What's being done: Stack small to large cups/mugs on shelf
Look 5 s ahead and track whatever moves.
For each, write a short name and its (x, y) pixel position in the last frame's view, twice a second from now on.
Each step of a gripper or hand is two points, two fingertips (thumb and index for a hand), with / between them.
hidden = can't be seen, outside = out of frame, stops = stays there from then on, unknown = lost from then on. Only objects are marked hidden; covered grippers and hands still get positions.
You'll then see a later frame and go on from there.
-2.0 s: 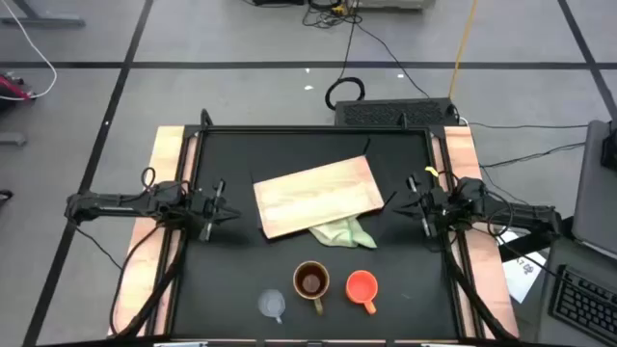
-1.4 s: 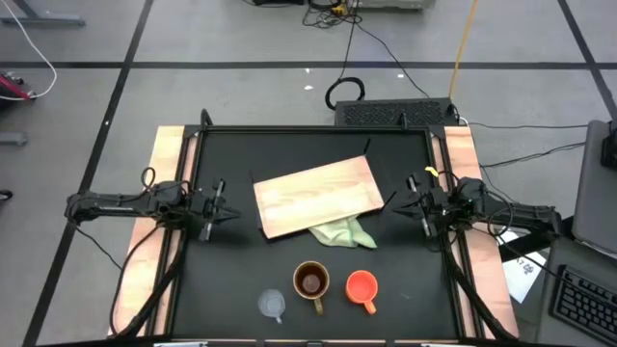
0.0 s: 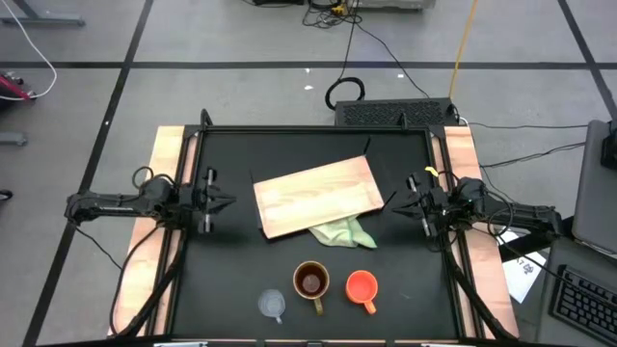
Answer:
left gripper: (237, 198)/(237, 200) (237, 199)/(237, 201) (236, 201)/(236, 203) (235, 202)/(235, 204) (234, 203)/(233, 205) (232, 203)/(231, 205) (231, 202)/(231, 204) (230, 201)/(230, 203) stops
right gripper: (392, 209)/(392, 211) (394, 208)/(394, 209) (396, 206)/(396, 208) (382, 213)/(382, 215) (359, 226)/(360, 228) (338, 236)/(339, 239) (325, 237)/(329, 245) (312, 237)/(319, 250) (302, 240)/(311, 258) (301, 245)/(311, 262) (304, 257)/(317, 273)

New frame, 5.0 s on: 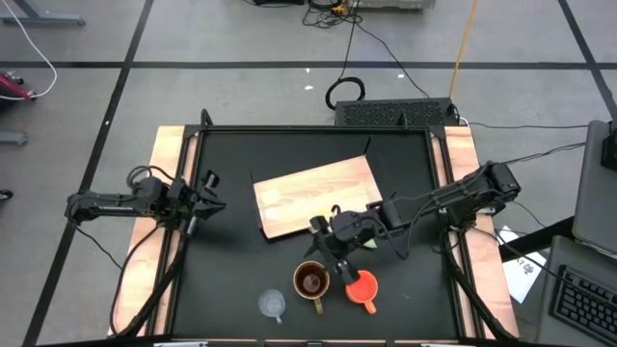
olive ceramic mug: (311, 282) (311, 282) (311, 282) (313, 282) (317, 280) (313, 278) (314, 275) (317, 273) (319, 271) stops
right gripper: (304, 257)/(317, 273) (308, 256)/(322, 271) (311, 257)/(325, 269) (316, 267)/(329, 268) (321, 271)/(330, 267) (320, 268)/(326, 264) (321, 261)/(327, 258) (324, 258)/(329, 255) (326, 255)/(331, 252) (329, 252)/(334, 249) (328, 250)/(333, 247)

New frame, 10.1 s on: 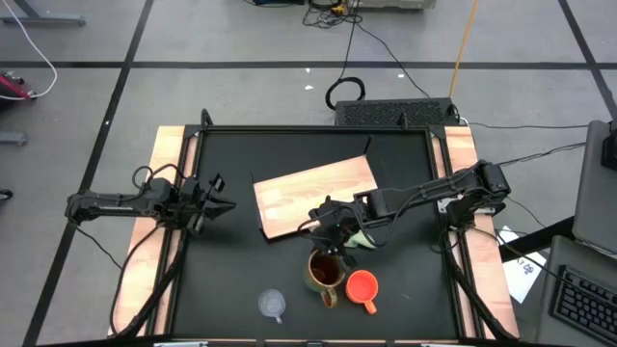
left gripper: (236, 203)/(236, 205) (236, 203)/(236, 205) (236, 203)/(236, 205) (237, 204)/(236, 206) (237, 205)/(237, 206) (238, 205)/(237, 207) (237, 210)/(236, 212) (235, 215)/(234, 217) (234, 221)/(233, 223) (241, 236)/(240, 238) (250, 254)/(249, 257)
right gripper: (332, 258)/(336, 255) (332, 260)/(336, 257) (331, 262)/(336, 259) (332, 265)/(338, 262) (333, 269)/(340, 265) (334, 273)/(343, 268) (336, 270)/(343, 268) (337, 266)/(342, 267) (338, 262)/(341, 265) (349, 252)/(351, 256) (362, 240)/(363, 244)

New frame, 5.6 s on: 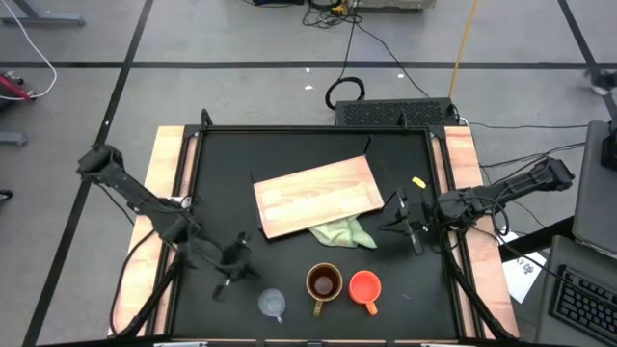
small clear plastic cup: (272, 304) (272, 304) (272, 304) (272, 304) (272, 304) (267, 306) (279, 274) (292, 243) (297, 221) (293, 211) (290, 207)
left gripper: (261, 276)/(259, 279) (271, 285)/(266, 290) (281, 294)/(273, 302) (281, 293)/(273, 303) (278, 293)/(274, 301) (272, 294)/(270, 298) (281, 260)/(279, 264) (290, 226)/(288, 230) (295, 203)/(293, 206) (292, 196)/(289, 199) (290, 194)/(287, 197)
person's hand: outside outside outside outside outside (271, 45)/(279, 50) (184, 109)/(191, 115) (97, 172)/(104, 181) (44, 210)/(51, 220) outside outside

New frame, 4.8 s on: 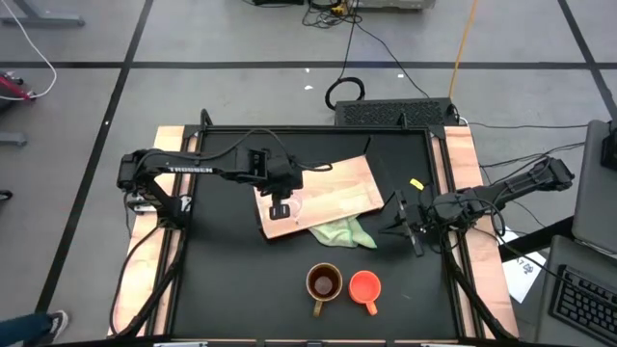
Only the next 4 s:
left gripper: (290, 192)/(287, 195) (289, 196)/(287, 199) (288, 199)/(285, 202) (287, 199)/(284, 202) (290, 198)/(277, 204) (293, 195)/(278, 201) (295, 203)/(280, 208) (299, 229)/(284, 230) (326, 258)/(311, 256)

